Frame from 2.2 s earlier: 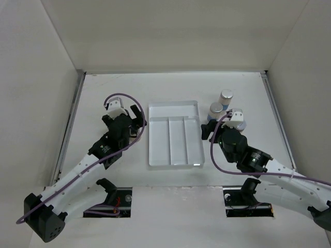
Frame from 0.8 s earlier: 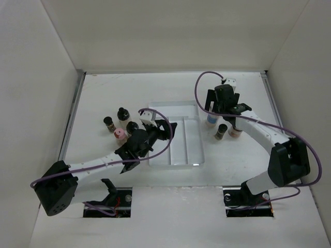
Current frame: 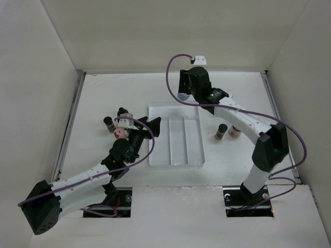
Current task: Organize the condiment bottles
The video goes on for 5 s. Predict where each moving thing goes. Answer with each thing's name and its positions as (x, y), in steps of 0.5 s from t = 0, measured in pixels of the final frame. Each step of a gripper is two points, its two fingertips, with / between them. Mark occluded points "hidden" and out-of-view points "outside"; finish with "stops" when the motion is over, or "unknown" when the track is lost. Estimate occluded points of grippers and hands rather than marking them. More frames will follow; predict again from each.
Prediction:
silver-lid blue-label jar: (184, 90) (179, 97) (177, 103) stops
silver-lid blue-label jar: (224, 102) (224, 102) (224, 102) (217, 102) (206, 102) (195, 102) (192, 104) stops
robot's left gripper: (147, 116)/(159, 117) (141, 115)/(153, 114) stops
robot's right gripper: (181, 84)/(193, 83) (172, 97)/(184, 96) (186, 88)/(204, 87) (217, 95)/(233, 98) (216, 95)/(228, 97) (190, 94)/(202, 94) (188, 97)/(204, 97) (231, 105)/(247, 113) (234, 120)/(249, 129) (240, 116)/(252, 122) (201, 101)/(215, 103)

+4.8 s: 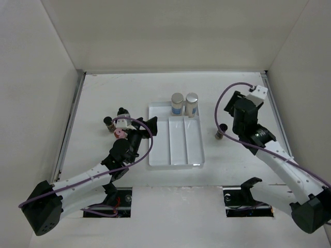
small black-cap spice shaker: (221, 132) (221, 132) (221, 132) (221, 132) (221, 132) (216, 131) (197, 136) (194, 140) stops
robot's left gripper: (142, 117)/(156, 116) (142, 117)/(155, 116) (142, 117)/(156, 117) (142, 117)/(156, 116) (142, 117)/(156, 116) (142, 117)/(156, 116) (142, 119)/(156, 117) (118, 119)/(135, 113) (120, 119)/(137, 114) (128, 122)/(137, 120) (130, 122)/(135, 120)
robot's right gripper: (232, 99)/(246, 105) (185, 115)/(198, 114) (189, 119)/(201, 119) (187, 117)/(204, 118) (218, 116)/(235, 122) (218, 125)/(226, 127) (193, 129)/(201, 128) (185, 133)/(203, 132) (192, 122)/(210, 122) (189, 124)/(206, 123) (190, 125)/(207, 123)

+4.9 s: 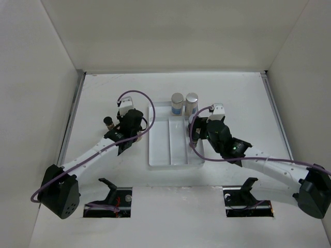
black-top brown bottle: (134, 131) (142, 115) (155, 107) (159, 107) (159, 107) (159, 107) (159, 107) (159, 107) (159, 107) hidden (159, 107)
black-top white bottle: hidden hidden (124, 118) (124, 118) (124, 118) hidden hidden hidden hidden hidden (159, 122)
robot's left gripper: (130, 122)/(135, 121) (134, 110)/(139, 109) (153, 96)/(158, 95) (154, 99)/(164, 98) (134, 97)/(149, 94) (115, 110)/(130, 104) (116, 115)/(129, 110) (118, 111)/(130, 107) (146, 112)/(158, 110) (154, 115)/(165, 114) (149, 115)/(166, 114)

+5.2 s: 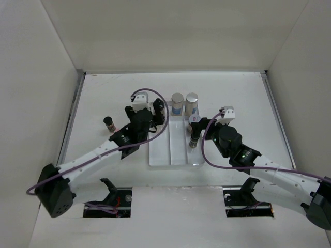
pink-cap bottle: (121, 138) (121, 138) hidden hidden hidden hidden hidden hidden hidden (176, 121) (176, 121)
robot's left gripper: (141, 113)/(159, 111) (106, 128)/(124, 122) (113, 134)/(124, 130) (130, 127)/(140, 126) (166, 122)/(175, 124) (174, 113)/(183, 114) (171, 114)/(181, 116) (169, 111)/(186, 113) (116, 110)/(131, 103) (101, 119)/(113, 111) (103, 120)/(112, 113)
robot's right gripper: (192, 123)/(209, 122) (193, 123)/(208, 123) (192, 124)/(208, 123) (192, 123)/(209, 123) (199, 120)/(215, 121) (202, 119)/(218, 121) (202, 119)/(218, 121) (202, 119)/(218, 121) (202, 119)/(218, 121) (198, 122)/(214, 123) (198, 122)/(214, 123)

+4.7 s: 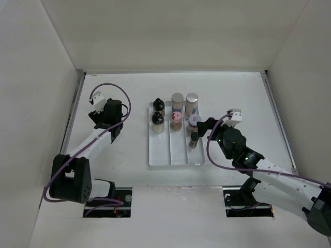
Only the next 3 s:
robot's left gripper: (100, 120)/(112, 112) (105, 121)/(111, 116) (127, 117)/(134, 114) (151, 128)/(159, 128) (149, 128)/(163, 126) (138, 121)/(158, 117) (114, 124)/(132, 115)
robot's right gripper: (198, 122)/(214, 123) (198, 122)/(214, 123) (198, 122)/(214, 123) (200, 121)/(216, 122) (203, 118)/(219, 121) (214, 117)/(222, 119) (224, 116)/(233, 121)

